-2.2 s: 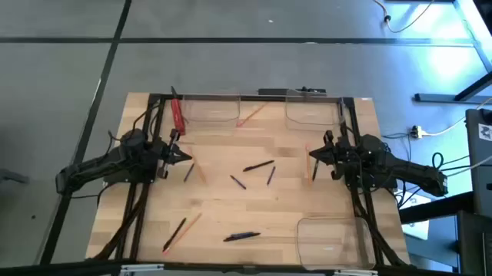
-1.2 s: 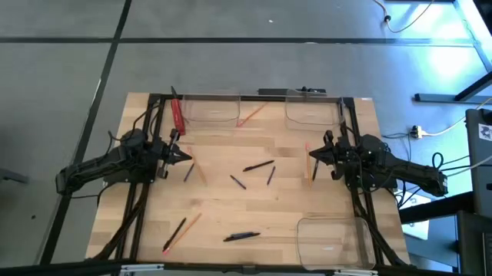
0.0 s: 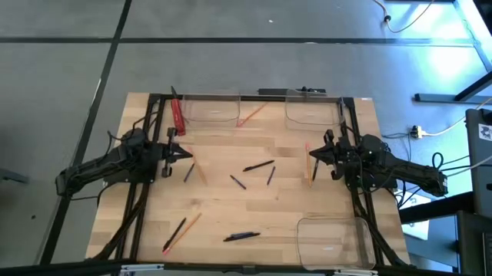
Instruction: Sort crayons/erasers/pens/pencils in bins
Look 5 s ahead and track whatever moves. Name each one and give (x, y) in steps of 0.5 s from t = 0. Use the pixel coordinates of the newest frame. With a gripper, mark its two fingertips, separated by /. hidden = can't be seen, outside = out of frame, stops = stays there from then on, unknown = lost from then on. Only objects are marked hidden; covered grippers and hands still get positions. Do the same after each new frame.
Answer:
robot's left gripper: (193, 156)/(193, 156) (191, 148)/(191, 148) (184, 118)/(184, 118) (192, 129)/(192, 129) (189, 137)/(189, 137) (188, 138)/(188, 138) (189, 143)/(189, 143) (191, 149)/(191, 149) (191, 153)/(191, 153) stops
robot's right gripper: (309, 154)/(309, 153) (309, 152)/(309, 151) (309, 152)/(309, 151) (310, 152)/(309, 151) (320, 143)/(320, 142) (311, 142)/(311, 142) (305, 148)/(304, 147) (303, 140)/(303, 139) stops

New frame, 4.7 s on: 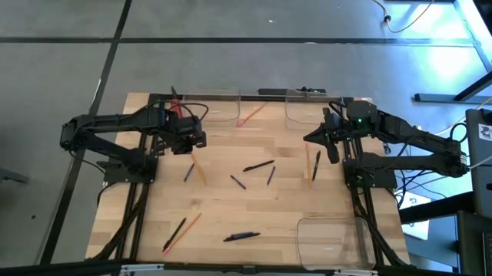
robot's left gripper: (191, 153)/(191, 153) (184, 153)/(193, 150) (182, 153)/(192, 148) (185, 148)/(193, 142) (184, 149)/(193, 143) (184, 154)/(192, 148) (183, 153)/(192, 147) (183, 154)/(192, 148) (184, 154)/(191, 150) stops

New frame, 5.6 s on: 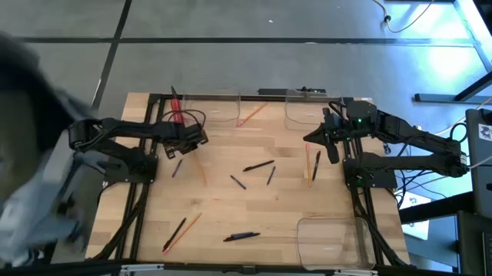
orange pencil: (199, 166) (204, 155) (203, 121) (202, 100) (207, 97) (211, 102) (211, 106) (211, 111) (214, 126) stops
robot's left gripper: (194, 148)/(195, 148) (206, 135)/(206, 135) (214, 105)/(214, 105) (213, 80)/(214, 80) (223, 87)/(223, 88) (225, 98)/(225, 98) (225, 103)/(225, 104) (225, 102)/(226, 104) (225, 101)/(226, 105) (228, 91)/(230, 95) (225, 131)/(226, 135)
robot's right gripper: (303, 140)/(303, 139) (303, 139)/(303, 139) (302, 138)/(302, 137) (302, 127)/(302, 126) (303, 121)/(303, 120) (303, 121)/(303, 120) (303, 121)/(303, 120) (303, 120)/(303, 120) (303, 121)/(303, 120) (301, 124)/(301, 124) (293, 134)/(293, 134)

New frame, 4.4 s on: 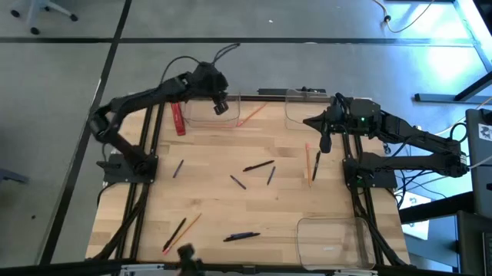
black pen: (258, 166) (258, 166) (258, 166) (258, 166) (258, 166) (258, 166) (258, 166) (259, 166) (260, 167) (261, 168) (263, 149)
robot's left gripper: (227, 91)/(228, 94) (225, 125)/(226, 129) (223, 146)/(224, 150) (211, 152)/(211, 157) stops
robot's right gripper: (303, 122)/(303, 122) (294, 132)/(294, 132) (290, 148)/(290, 148) (270, 158)/(269, 152) (252, 166)/(250, 157) (248, 172)/(247, 165) (249, 174)/(247, 168) (249, 173)/(247, 169) (248, 172)/(247, 170) (250, 172)/(249, 169) (251, 153)/(250, 151)

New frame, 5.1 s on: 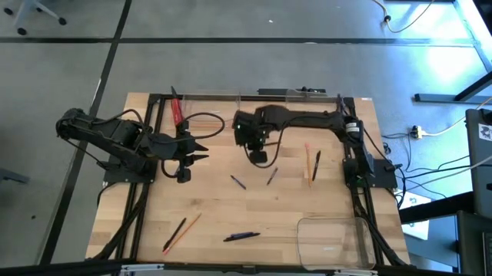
black pen: (264, 145) (278, 119) (296, 95) (310, 94) (311, 100) (310, 105) (309, 105) (306, 110) stops
robot's left gripper: (208, 151)/(208, 156) (208, 148)/(208, 153) (209, 138)/(210, 143) (212, 132)/(214, 137) (214, 131)/(216, 135) (215, 131)/(216, 135) (215, 131)/(216, 135) (215, 131)/(216, 135) (215, 131)/(216, 135) (213, 132)/(214, 137) (201, 140)/(204, 143)
robot's right gripper: (250, 148)/(250, 146) (264, 121)/(264, 118) (284, 99)/(285, 97) (303, 96)/(304, 94) (304, 100)/(305, 98) (298, 104)/(299, 102) (296, 105)/(297, 103) (298, 107)/(300, 103) (303, 100)/(308, 97) (299, 127)/(303, 122) (285, 156)/(284, 150)

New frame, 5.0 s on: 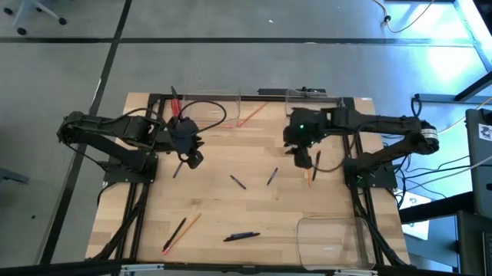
purple crayon: (272, 176) (272, 176) (272, 176) (272, 176) (272, 176) (270, 174) (268, 171) (269, 168) (275, 167) (288, 172) (310, 192)
robot's right gripper: (285, 156)/(284, 150) (273, 169)/(270, 163) (276, 179)/(272, 173) (275, 179)/(271, 174) (273, 176)/(272, 174) (273, 176)/(272, 175) (269, 172)/(268, 171) (269, 169)/(269, 167) (276, 172)/(276, 170) (293, 176)/(293, 174) (315, 195)/(315, 193)

